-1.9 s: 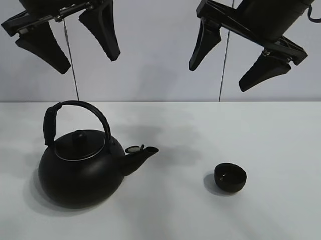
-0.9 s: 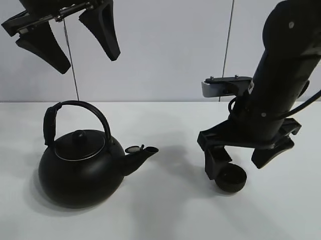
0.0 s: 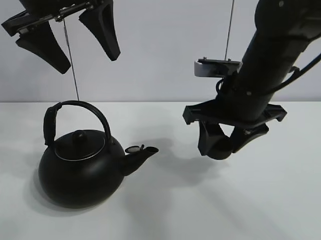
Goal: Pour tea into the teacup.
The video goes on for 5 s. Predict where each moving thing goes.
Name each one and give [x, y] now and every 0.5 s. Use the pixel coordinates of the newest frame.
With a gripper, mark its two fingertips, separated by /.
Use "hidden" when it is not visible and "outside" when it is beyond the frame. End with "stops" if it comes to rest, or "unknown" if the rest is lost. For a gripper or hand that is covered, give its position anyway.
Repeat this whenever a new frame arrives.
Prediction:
small black teacup: [219, 146] [191, 162] [189, 175] [187, 181] stops
left gripper: [66, 71]/[115, 58] [66, 71]/[115, 58] [66, 71]/[115, 58] [66, 71]/[115, 58] [66, 71]/[115, 58] [66, 71]/[115, 58] [66, 71]/[115, 58] outside outside [58, 83]/[14, 67] [68, 109]/[26, 94]
right gripper: [203, 154]/[234, 151] [177, 174]/[206, 165] [176, 187]/[205, 176] [175, 194]/[205, 181] [176, 192]/[213, 176] [224, 131]/[277, 126] [217, 80]/[272, 100] [215, 75]/[270, 97] [214, 71]/[268, 93] [212, 60]/[263, 83] [211, 50]/[260, 73]

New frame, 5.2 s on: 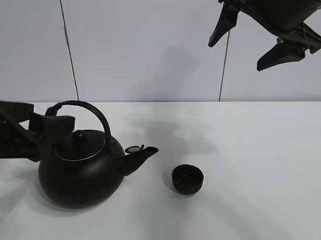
black teapot: [87, 161] [87, 161] [89, 159] [91, 157] [105, 147] [130, 129] [130, 133] [127, 136] [125, 139] stops
left gripper: [74, 125]/[33, 110] [80, 126]/[42, 115] [78, 130]/[55, 116] [76, 134]/[68, 118] [89, 127]/[88, 110] [118, 109]/[116, 93] [120, 113]/[120, 95] [120, 117]/[120, 97] [120, 120]/[120, 99] stops

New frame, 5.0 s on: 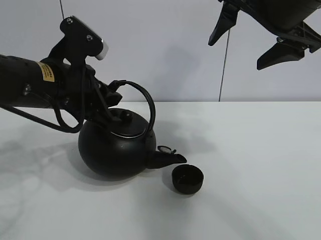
black teapot: [123, 139] [124, 138] [124, 138] [124, 138] [124, 138] [124, 138] [125, 136] [127, 132] [122, 131] [108, 134] [93, 138]
left gripper: [119, 121]/[120, 99] [120, 120]/[121, 98] [121, 121]/[122, 98] [121, 122]/[123, 98] [121, 122]/[123, 98] [121, 122]/[123, 98] [121, 119]/[123, 96] [122, 114]/[122, 93] [116, 113]/[113, 93] [100, 118]/[94, 98] [83, 123]/[74, 103]

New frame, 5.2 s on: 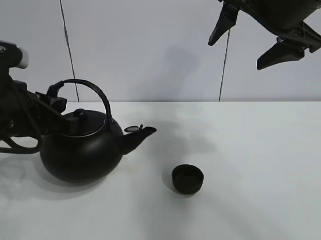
black teapot: [87, 139] [81, 151] [76, 162] [76, 168] stops
left gripper: [77, 125]/[66, 105] [70, 137]/[60, 116] [63, 149]/[54, 126] [61, 152]/[57, 126] [54, 159]/[60, 131] [48, 120]/[68, 96] [44, 71]/[77, 52] [40, 22]/[86, 9] [58, 32]/[107, 7] [60, 43]/[110, 16] [56, 51]/[109, 26]
right gripper: [210, 44]/[258, 68] [210, 44]/[258, 68] [210, 44]/[258, 68] [210, 44]/[258, 68] [210, 44]/[258, 68] [209, 44]/[257, 69] [209, 44]/[256, 69] [208, 44]/[255, 70] [196, 47]/[244, 84] [194, 48]/[242, 87] [194, 48]/[242, 87]

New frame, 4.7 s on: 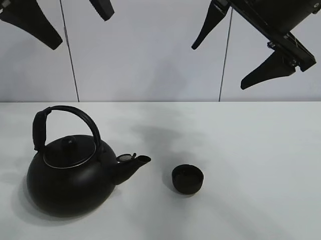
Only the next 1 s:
left gripper: [58, 46]/[109, 18] [55, 55]/[109, 32] [53, 64]/[108, 46]

